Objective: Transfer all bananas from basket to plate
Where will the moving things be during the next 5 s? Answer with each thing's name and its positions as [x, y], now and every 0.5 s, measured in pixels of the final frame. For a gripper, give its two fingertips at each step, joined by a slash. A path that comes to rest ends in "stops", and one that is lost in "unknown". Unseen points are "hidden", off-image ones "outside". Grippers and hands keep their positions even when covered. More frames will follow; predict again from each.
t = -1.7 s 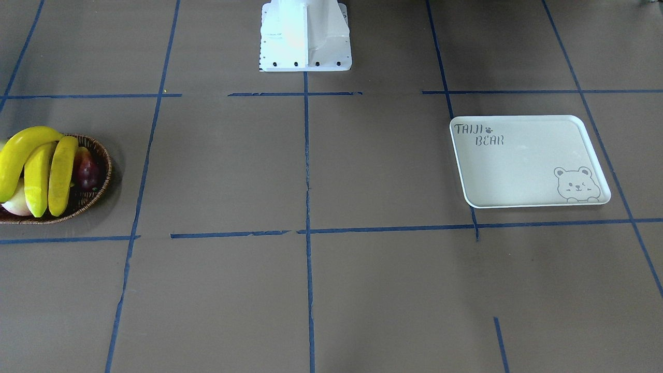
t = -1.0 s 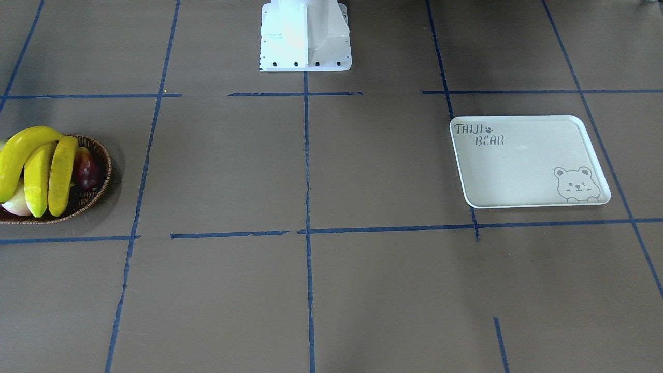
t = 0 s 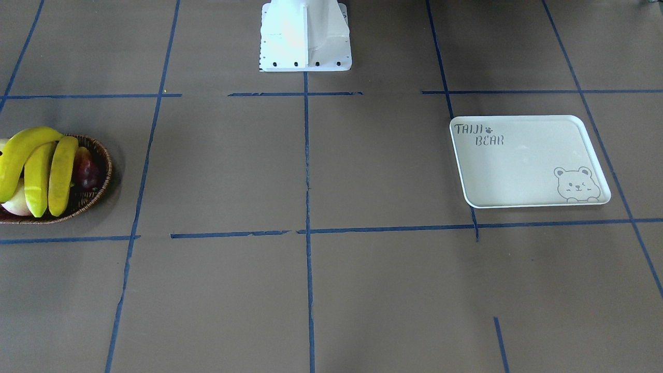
curved yellow banana: [17, 156] [17, 156] [17, 156] [15, 156] [11, 155] [7, 153] [108, 161] [212, 170] [276, 166] [323, 158] [341, 157]
robot's left gripper: outside outside outside outside outside outside outside [651, 163]/[610, 152] [528, 170]/[491, 157] [455, 163]/[420, 153] [397, 157]/[363, 151]
robot's right gripper: outside [22, 151]/outside [37, 146]/outside [35, 147]/[15, 143] [33, 143]/[14, 140] [27, 148]/[8, 146] [102, 166]/[82, 169] [221, 156]/[202, 161] [293, 143]/[275, 149] [333, 139]/[314, 144] [351, 135]/[332, 140]

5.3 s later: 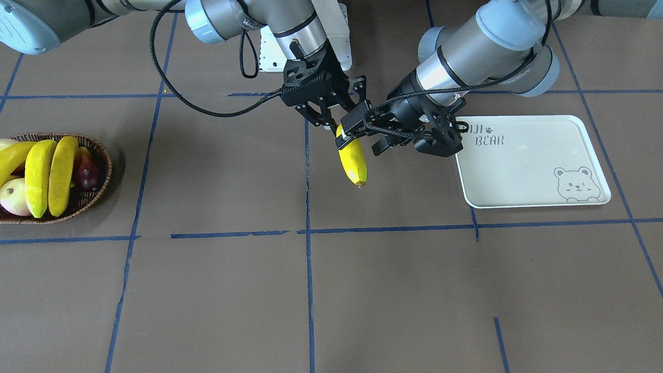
curved yellow banana: [352, 155] [353, 153] [355, 150] [365, 152] [385, 160] [445, 158] [513, 154] [563, 153] [564, 159] stops
robot's left gripper: [372, 153]/[339, 147] [366, 160]/[333, 155] [357, 164]/[338, 162] [354, 165]/[340, 163] [381, 176]/[368, 176] [475, 195]/[465, 199] [547, 178]/[537, 183] [569, 166]/[558, 170] [578, 166]/[558, 171] [592, 168]/[565, 173] [586, 174]/[559, 175]
robot's right gripper: [359, 131]/[340, 137] [363, 129]/[344, 135] [363, 129]/[344, 134] [370, 123]/[333, 134] [358, 128]/[317, 138] [298, 159]/[255, 162] [207, 186]/[160, 189] [147, 194]/[98, 199] [136, 195]/[86, 200] [101, 192]/[49, 199] [44, 164]/outside

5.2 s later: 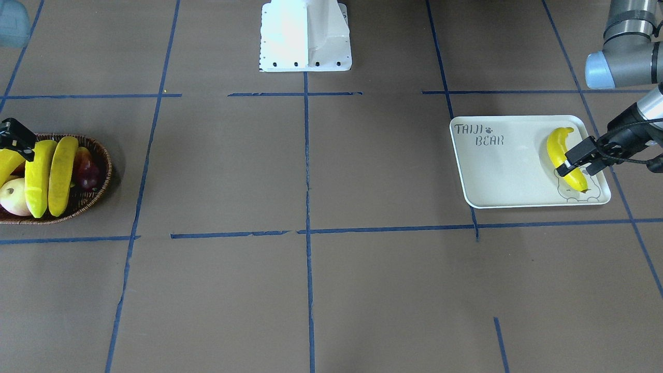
long yellow banana: [9, 161] [9, 161] [9, 161] [7, 161] [4, 162] hidden hidden hidden [2, 145] [27, 176] [102, 175]
bright yellow banana: [37, 178] [37, 178] [37, 178] [37, 176] [36, 174] [35, 172] [34, 169] stops
slim yellow banana: [62, 175] [62, 175] [62, 175] [61, 173] [61, 171] [59, 168] [58, 165] stops
dark red fruit: [85, 170] [85, 170] [85, 170] [84, 168] [83, 166] [81, 163] [79, 158] stops
robot's left gripper: [585, 174]/[558, 175] [583, 175]/[556, 175] [582, 175]/[555, 174] [581, 175]/[554, 174] [581, 175]/[553, 174] [581, 175]/[553, 174] [581, 175]/[553, 174] [580, 175]/[552, 174] [577, 177]/[549, 176] [535, 184]/[508, 183] [453, 173]/[426, 175]
robot's right gripper: [24, 154]/outside outside outside [14, 158]/outside [19, 158]/outside [17, 159]/outside [12, 158]/outside outside outside [66, 163]/[45, 167] [192, 145]/[174, 150]

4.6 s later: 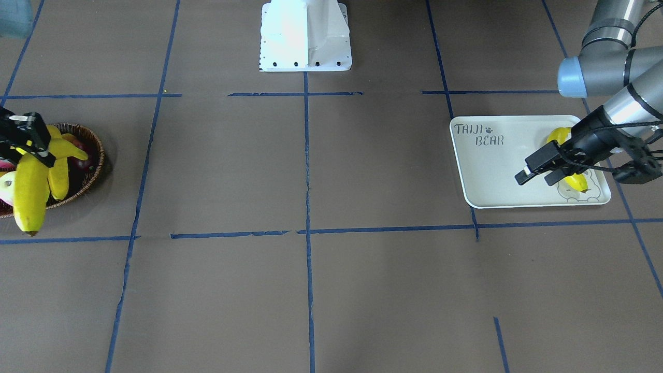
long yellow banana: [33, 184] [123, 172] [213, 160] [303, 148] [317, 144] [322, 141] [323, 140] [342, 144] [408, 163] [474, 182] [511, 179]
robot's left gripper: [514, 183]/[487, 183] [437, 170]/[410, 172] [370, 159]/[341, 164] [346, 152]/[316, 156] [337, 148]/[307, 152] [332, 150]/[307, 153] [325, 151]/[311, 152] [333, 156]/[322, 157] [392, 182]/[383, 186] [496, 203]/[490, 209] [544, 183]/[537, 189]
robot's right gripper: [100, 161]/[79, 165] [214, 143]/[197, 149] [293, 138]/[276, 145] [321, 127]/[305, 135] [329, 121]/[313, 129] [330, 120]/[314, 128] [330, 120]/[314, 128] [337, 111]/[300, 129] [306, 136]/[266, 148] [243, 170]/[198, 173] [178, 182]/[129, 186]

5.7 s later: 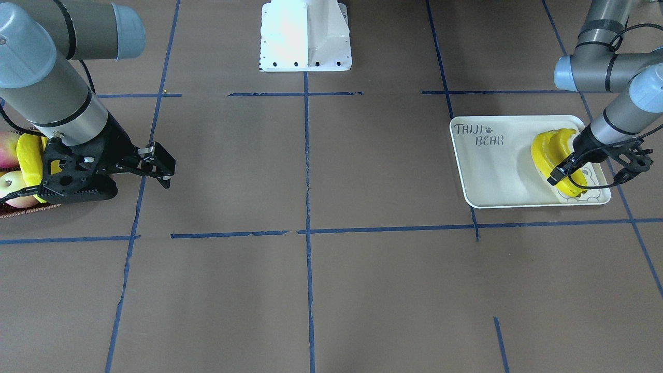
robot's left gripper: [556, 178]/[548, 183] [566, 173]/[544, 185] [562, 168]/[537, 178] [545, 162]/[519, 167] [538, 164]/[511, 167] stops
robot's right gripper: [167, 184]/[117, 189] [166, 184]/[116, 189] [156, 185]/[106, 190] [100, 178]/[48, 187] [46, 145]/outside [30, 145]/outside [39, 145]/outside [46, 146]/[1, 155] [50, 145]/[7, 155] stops

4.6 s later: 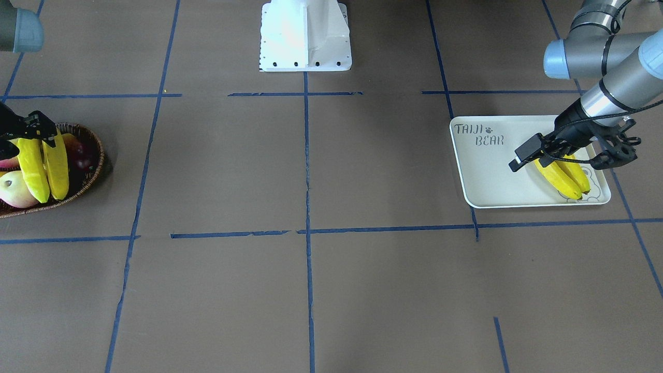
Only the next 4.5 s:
bright yellow banana: [32, 166] [32, 166] [32, 166] [32, 166] [32, 166] [31, 166] [30, 166] [29, 166] [23, 162] [13, 154]
robot's right gripper: [56, 145]/[16, 156] [49, 141]/[9, 153] [42, 141]/[4, 152] [35, 145]/outside [40, 147]/[2, 158] [43, 147]/[8, 157] [43, 147]/[13, 156] [39, 149]/[22, 155] [24, 145]/[5, 150] [14, 126]/outside

